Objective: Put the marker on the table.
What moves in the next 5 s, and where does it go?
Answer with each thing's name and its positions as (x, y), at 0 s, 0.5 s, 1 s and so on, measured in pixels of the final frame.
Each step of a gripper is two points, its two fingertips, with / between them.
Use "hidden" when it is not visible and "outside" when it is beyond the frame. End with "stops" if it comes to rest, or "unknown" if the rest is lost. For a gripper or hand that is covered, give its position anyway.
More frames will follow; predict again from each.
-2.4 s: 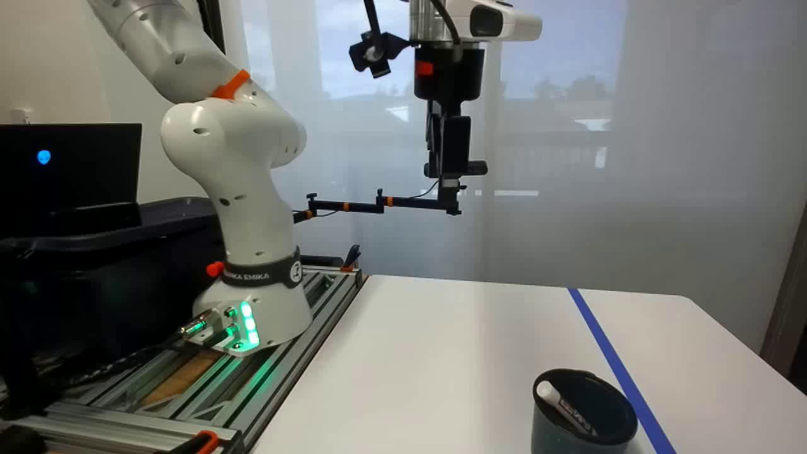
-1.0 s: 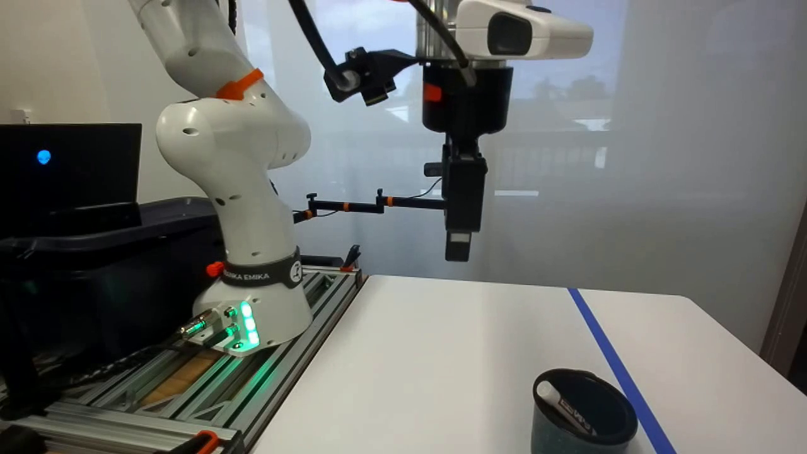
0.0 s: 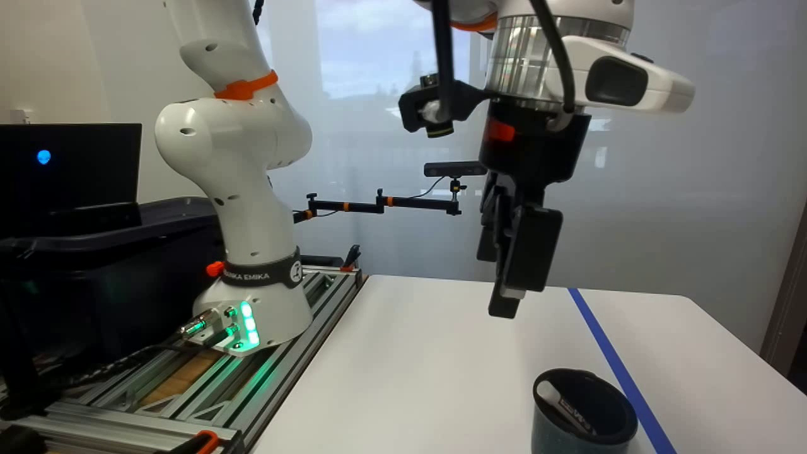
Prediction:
gripper: (499, 316)/(485, 265) (547, 380)/(513, 310) (573, 390)/(538, 319) (575, 385)/(558, 326) (578, 399)/(566, 341) (566, 409)/(556, 350) (571, 415)/(562, 372) (581, 409)/(578, 400) (586, 429)/(571, 396) (577, 424)/(564, 395) (562, 425)/(556, 410)

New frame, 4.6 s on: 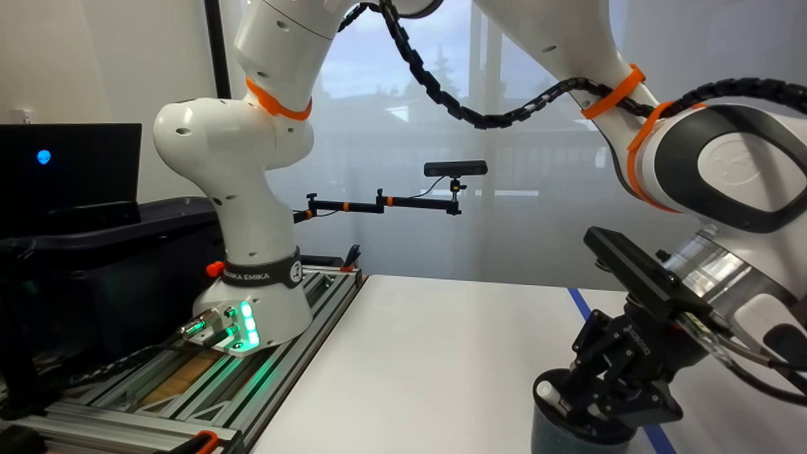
white marker with red-brown cap: (572, 415) (572, 414) (586, 363) (605, 330) (628, 357) (633, 372) (632, 385) (633, 396) (637, 405) (647, 422) (658, 435)
dark blue cup: (583, 425) (583, 425) (597, 421) (600, 420) (600, 420) (600, 420) (598, 422) stops
gripper: (574, 424)/(562, 396) (562, 424)/(557, 410) (576, 364)/(570, 352) (601, 328)/(591, 322) (628, 364)/(617, 357) (630, 378)/(618, 370) (632, 399)/(619, 390) (635, 410)/(621, 400) (632, 418)/(618, 407) (652, 431)/(603, 391) (650, 362)/(605, 321)

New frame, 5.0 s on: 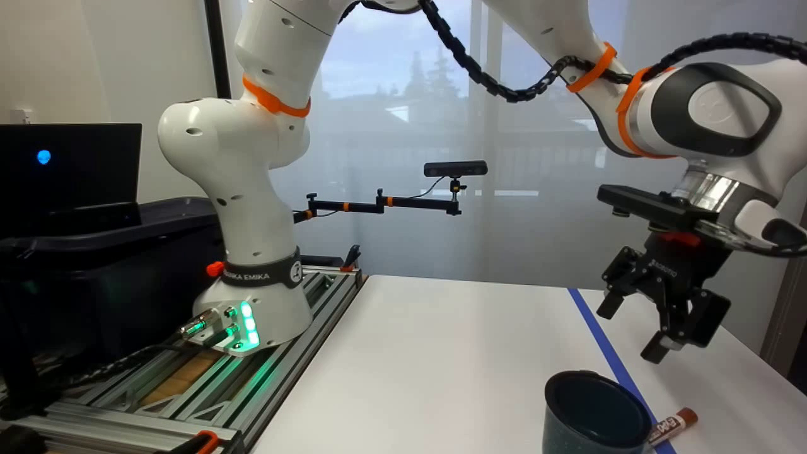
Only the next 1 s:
white marker with red-brown cap: (658, 435) (667, 446) (690, 453)
gripper: (650, 362)/(605, 321) (667, 329)/(641, 297) (678, 332)/(657, 302)

